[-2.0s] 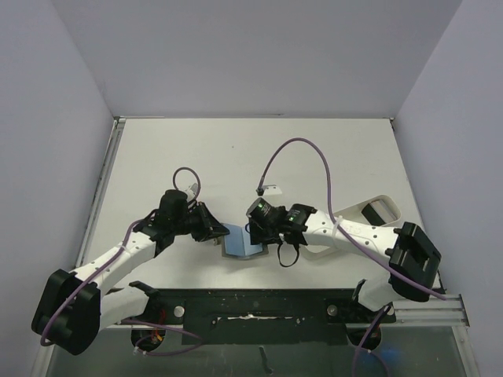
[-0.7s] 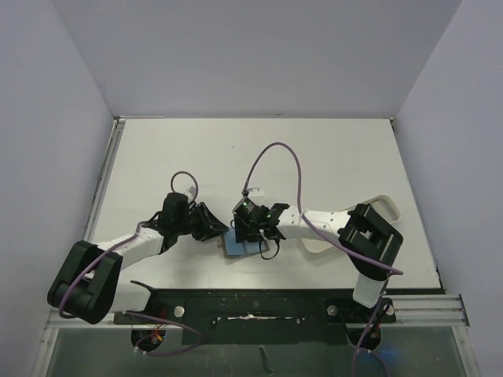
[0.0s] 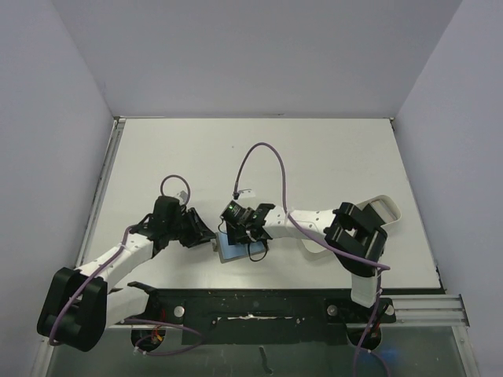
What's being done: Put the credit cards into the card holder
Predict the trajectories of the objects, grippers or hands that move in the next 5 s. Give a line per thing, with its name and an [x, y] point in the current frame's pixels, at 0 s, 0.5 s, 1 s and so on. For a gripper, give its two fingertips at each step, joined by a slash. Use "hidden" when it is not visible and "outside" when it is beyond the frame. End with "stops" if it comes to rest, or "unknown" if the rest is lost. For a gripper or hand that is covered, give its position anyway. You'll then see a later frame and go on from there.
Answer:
robot's left gripper: [211, 239]/[215, 236] [211, 243]/[216, 240] [213, 244]/[216, 242] [214, 227]/[217, 226] [235, 232]/[236, 231] [244, 231]/[245, 231] [248, 236]/[249, 236] [251, 234]/[252, 233] [261, 230]/[262, 229] [263, 233]/[264, 232] [263, 234]/[264, 233]
robot's right gripper: [236, 239]/[253, 237] [236, 239]/[253, 237] [237, 237]/[254, 234] [240, 228]/[256, 225] [251, 212]/[268, 210] [311, 179]/[325, 178] [359, 191]/[374, 188] [369, 211]/[383, 207] [371, 207]/[384, 202] [369, 210]/[384, 204] [374, 214]/[385, 210]

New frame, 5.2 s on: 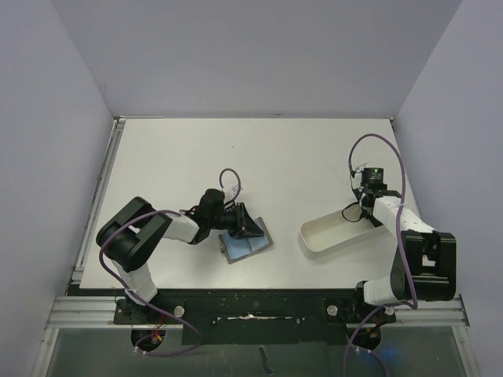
black credit card: [374, 215] [375, 215] hidden [381, 210] [375, 207] [317, 192] [264, 214] [261, 226] [260, 232] stops
white oblong tray: [351, 225] [353, 224] [361, 220] stops
robot's left gripper: [262, 234]/[264, 233] [262, 234]/[263, 233] [260, 237]/[261, 236] [258, 236]/[260, 235] [255, 233]/[257, 232] [251, 230]/[253, 230] [248, 230]/[250, 229] [245, 231]/[247, 230] [231, 231]/[236, 229] [220, 250]/[227, 248] [226, 251]/[227, 251]
robot's right gripper: [377, 213]/[384, 210] [380, 211]/[383, 210] [384, 207]/[384, 207] [382, 204]/[382, 204] [372, 186]/[372, 186] [321, 190]/[321, 190] [264, 212]/[264, 212] [260, 224]/[260, 224] [262, 228]/[262, 228] stops

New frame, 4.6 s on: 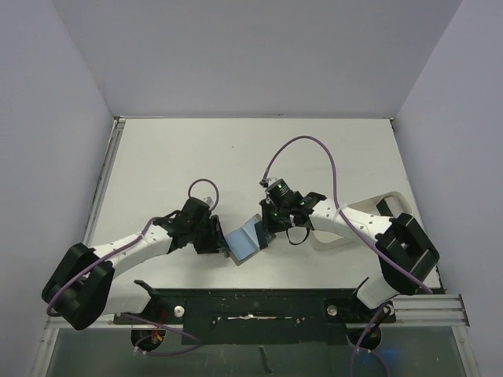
grey card holder with blue sleeves: [249, 240] [251, 237] [251, 237] [248, 235] [245, 233] [244, 232] [253, 233] [255, 234] [257, 237] [259, 243] [256, 245]
black credit card: [261, 235] [264, 229] [258, 222] [258, 224] [257, 225] [257, 227] [263, 236] [264, 223] [266, 226] [266, 234] [264, 236]
robot's left gripper: [220, 250]/[228, 248] [227, 251]/[227, 251] [223, 243]/[223, 243] [222, 232]/[222, 232] [214, 232]/[214, 232] [218, 234]/[218, 234] [229, 238]/[229, 238] [232, 238]/[232, 238] [233, 241]/[233, 241] [235, 245]/[235, 245] [225, 231]/[227, 233]
robot's right gripper: [263, 231]/[263, 231] [266, 225]/[266, 225] [259, 218]/[259, 218] [265, 236]/[265, 236] [262, 228]/[262, 228] [260, 222]/[260, 222] [266, 232]/[266, 232] [267, 221]/[267, 221] [268, 221]/[268, 221] [268, 231]/[268, 231] [268, 230]/[268, 230]

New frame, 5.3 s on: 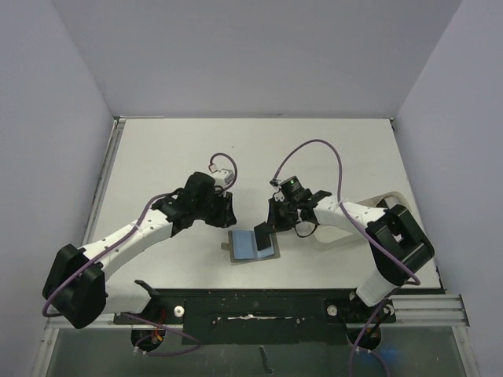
robot's left gripper: [232, 220]/[236, 221] [233, 235]/[234, 235] [228, 245]/[229, 245] [228, 244]/[229, 244] [228, 245]/[229, 245] [228, 246]/[228, 246] [227, 247]/[227, 247] [235, 239]/[236, 239] [232, 248]/[233, 248] stops

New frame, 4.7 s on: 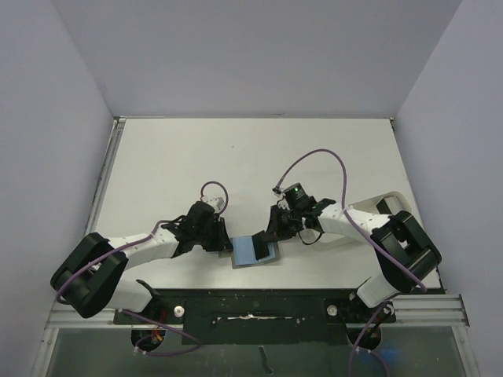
black credit card: [261, 245] [259, 246] [258, 247] [258, 247] [257, 247] [255, 248] [254, 248] [255, 248] [255, 248] [253, 249] [247, 250]
robot's right gripper: [264, 241]/[264, 241] [263, 242]/[263, 242] [263, 243]/[263, 243] [262, 243]/[262, 243] [263, 243]/[263, 243] [261, 244]/[261, 244] [260, 245]/[260, 245] [259, 244]/[264, 245] [258, 243]/[265, 244] [252, 244]/[259, 245] [245, 245]/[252, 246]

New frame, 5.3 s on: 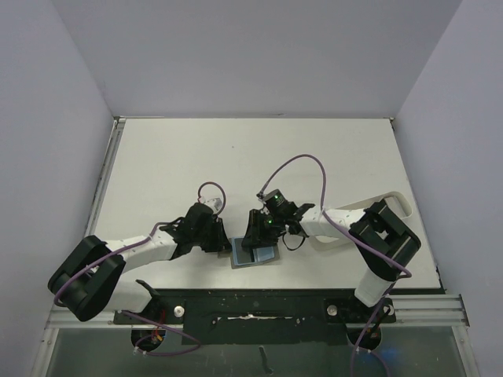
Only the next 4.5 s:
robot's left gripper: [230, 248]/[231, 248] [231, 240]/[233, 240] [244, 237]/[246, 237] [255, 237]/[256, 237] [261, 238]/[263, 238] [267, 243]/[268, 243] [267, 244]/[268, 244] [269, 241]/[270, 241] stops
robot's right gripper: [243, 245]/[250, 246] [247, 235]/[254, 235] [292, 198]/[300, 198] [352, 184]/[361, 184] [380, 201]/[391, 200] [384, 204]/[396, 202] [385, 205]/[397, 203] [388, 205]/[392, 205] [390, 204]/[390, 204] [388, 200]/[388, 200]

